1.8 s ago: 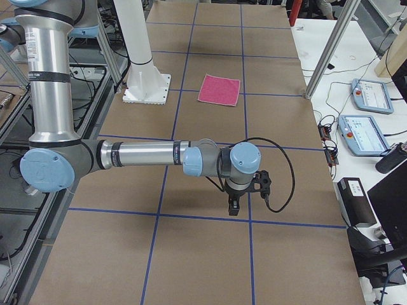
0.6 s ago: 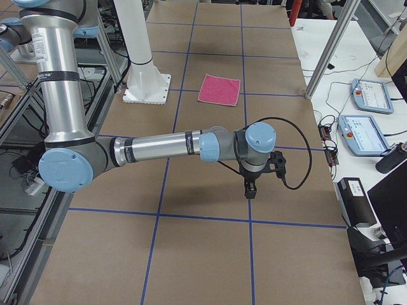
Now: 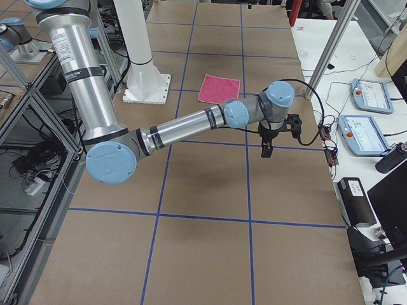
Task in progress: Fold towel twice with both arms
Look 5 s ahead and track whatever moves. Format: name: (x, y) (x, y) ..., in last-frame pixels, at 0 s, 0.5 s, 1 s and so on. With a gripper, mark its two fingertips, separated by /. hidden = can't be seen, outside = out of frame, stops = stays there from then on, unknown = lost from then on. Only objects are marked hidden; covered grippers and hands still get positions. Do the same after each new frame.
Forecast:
robot's left gripper: (249, 1)/(248, 6) (243, 26)/(244, 30) (233, 45)/(237, 48) (221, 54)/(225, 57) (212, 62)/(216, 65) (210, 66)/(213, 70) (209, 69)/(213, 73) (208, 71)/(211, 74) (205, 73)/(207, 76) stops
robot's right gripper: (262, 137)/(263, 155) (259, 124)/(259, 141) (251, 108)/(247, 125) (236, 100)/(232, 116) (222, 90)/(218, 105) (216, 86)/(212, 101) (212, 86)/(208, 100) stops

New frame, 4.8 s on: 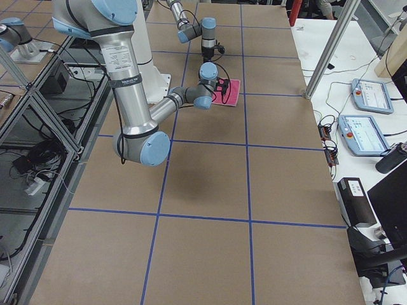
robot's right gripper: (210, 84)/(207, 98) (210, 84)/(207, 98) (210, 84)/(207, 98) (210, 85)/(206, 99) (207, 85)/(204, 99) (203, 86)/(199, 100) (200, 88)/(195, 101) (200, 90)/(195, 100) (201, 91)/(197, 100) stops

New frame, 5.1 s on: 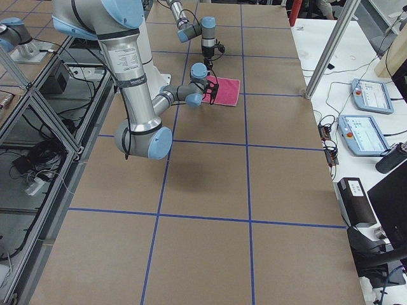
pink and gray towel: (219, 90) (219, 90) (219, 90) (219, 90) (219, 90) (219, 90) (221, 90) (223, 90) (225, 90) stops
robot's left gripper: (207, 74)/(207, 74) (207, 74)/(207, 74) (207, 74)/(207, 74) (207, 74)/(207, 74) (207, 74)/(207, 74) (207, 74)/(207, 74) (209, 73)/(209, 73) (213, 72)/(213, 72) (219, 69)/(219, 69) (224, 68)/(224, 68) (226, 71)/(226, 71)
robot's right gripper: (203, 91)/(199, 100) (202, 92)/(199, 100) (202, 93)/(199, 100) (202, 93)/(199, 100) (201, 94)/(199, 99) (201, 95)/(199, 98) (201, 95)/(201, 95) (205, 92)/(205, 92) (212, 92)/(212, 92) (218, 93)/(218, 93) (225, 92)/(225, 92)

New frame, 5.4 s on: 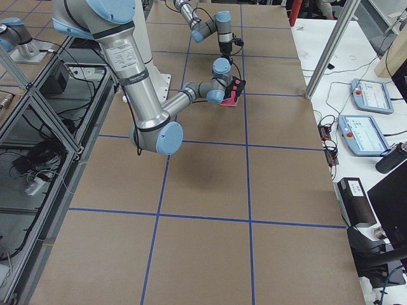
robot's left gripper: (227, 71)/(227, 71) (229, 70)/(229, 70) (230, 70)/(230, 70) (231, 72)/(231, 72) (232, 73)/(232, 73) (232, 73)/(232, 73) (233, 72)/(233, 72) (234, 72)/(234, 72) (235, 73)/(235, 73) (238, 75)/(238, 75) (239, 73)/(242, 74)
robot's right gripper: (229, 94)/(229, 94) (233, 93)/(233, 93) (234, 93)/(234, 94) (234, 95)/(234, 95) (234, 96)/(234, 96) (235, 96)/(235, 96) (237, 91)/(232, 100) (238, 88)/(231, 100) stops

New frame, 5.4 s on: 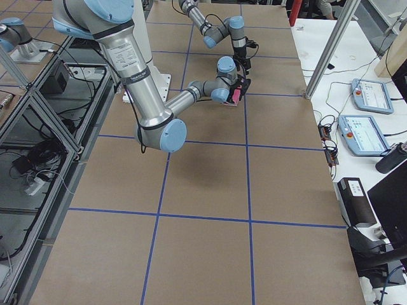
robot's left gripper: (239, 70)/(246, 73) (237, 74)/(242, 76) (235, 75)/(240, 77) (235, 75)/(240, 78) (235, 76)/(241, 78) (237, 78)/(243, 81) (238, 78)/(244, 81) (240, 78)/(248, 81) (243, 79)/(251, 82) (245, 79)/(253, 82) (251, 74)/(259, 76)

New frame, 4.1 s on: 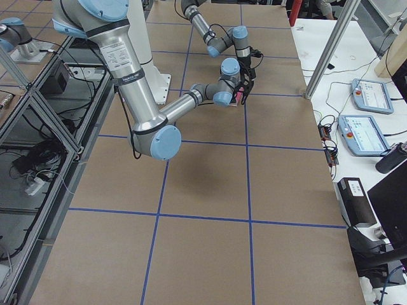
pink and gray towel: (234, 91) (234, 91) (235, 91) (235, 91) (235, 91) (235, 91) (235, 91) (235, 91) (235, 91) (230, 91) (224, 90)
robot's left gripper: (243, 79)/(251, 82) (246, 78)/(254, 81) (252, 72)/(261, 74) (254, 62)/(263, 64) (253, 55)/(261, 57) (253, 55)/(261, 57) (253, 55)/(261, 57) (253, 55)/(261, 57) (253, 55)/(261, 57) (253, 55)/(261, 56) (255, 51)/(264, 52)
robot's right gripper: (238, 86)/(231, 100) (238, 85)/(231, 98) (237, 84)/(230, 97) (232, 90)/(225, 103) (230, 93)/(223, 105) (231, 92)/(224, 104) (232, 92)/(225, 104) (231, 93)/(224, 104) (229, 96)/(225, 102) (228, 96)/(227, 96) (220, 88)/(220, 88)

